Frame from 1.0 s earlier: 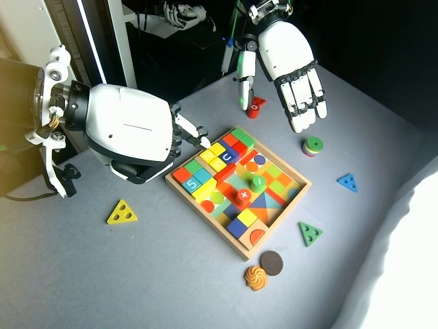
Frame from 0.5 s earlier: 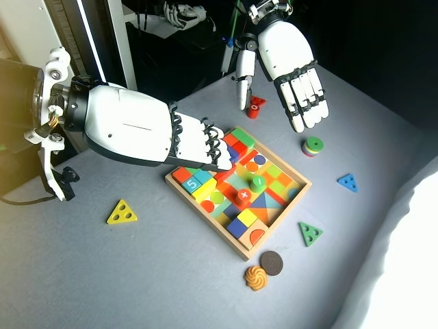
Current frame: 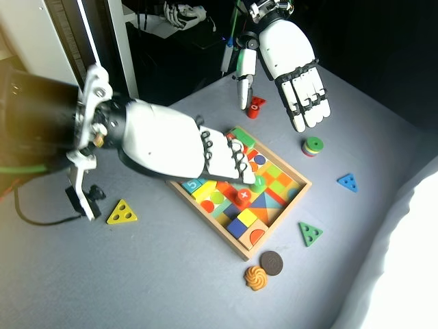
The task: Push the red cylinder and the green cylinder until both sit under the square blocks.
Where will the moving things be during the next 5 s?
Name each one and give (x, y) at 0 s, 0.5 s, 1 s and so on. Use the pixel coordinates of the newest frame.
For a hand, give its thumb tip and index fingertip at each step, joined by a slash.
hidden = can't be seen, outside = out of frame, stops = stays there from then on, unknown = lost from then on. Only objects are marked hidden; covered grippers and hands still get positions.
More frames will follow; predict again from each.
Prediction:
red cylinder with cross mark: (243, 197) (243, 197) (243, 197) hidden (243, 197) hidden (235, 198) (223, 199) (210, 202) (207, 203) hidden
left robot hand: (208, 152)/(242, 147) (213, 167)/(242, 171) (218, 182)/(243, 194) (223, 182)/(248, 191) (224, 184)/(249, 193) (223, 183)/(248, 191) (214, 185)/(242, 195) (199, 186)/(228, 197) (184, 184)/(213, 196) (184, 181)/(209, 195) (211, 170)/(234, 180)
right robot hand: (244, 108)/(301, 131) (246, 108)/(303, 130) (248, 108)/(305, 130) (250, 108)/(305, 130) (251, 108)/(305, 130) (251, 108)/(305, 129) (252, 108)/(306, 129) (253, 107)/(307, 128) (263, 103)/(321, 122) stops

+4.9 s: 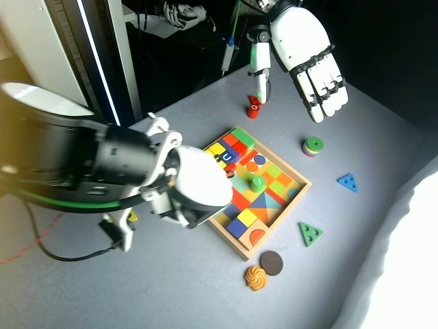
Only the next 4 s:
green cylinder with minus mark: (257, 184) hidden hidden hidden hidden hidden hidden hidden (218, 194)
left robot hand: (205, 170)/(228, 181) (236, 169)/(257, 177) (251, 167)/(270, 178) (247, 169)/(266, 180) (239, 171)/(258, 183) (223, 175)/(243, 187) (207, 178)/(228, 191) (195, 180)/(217, 193) (182, 182)/(207, 195)

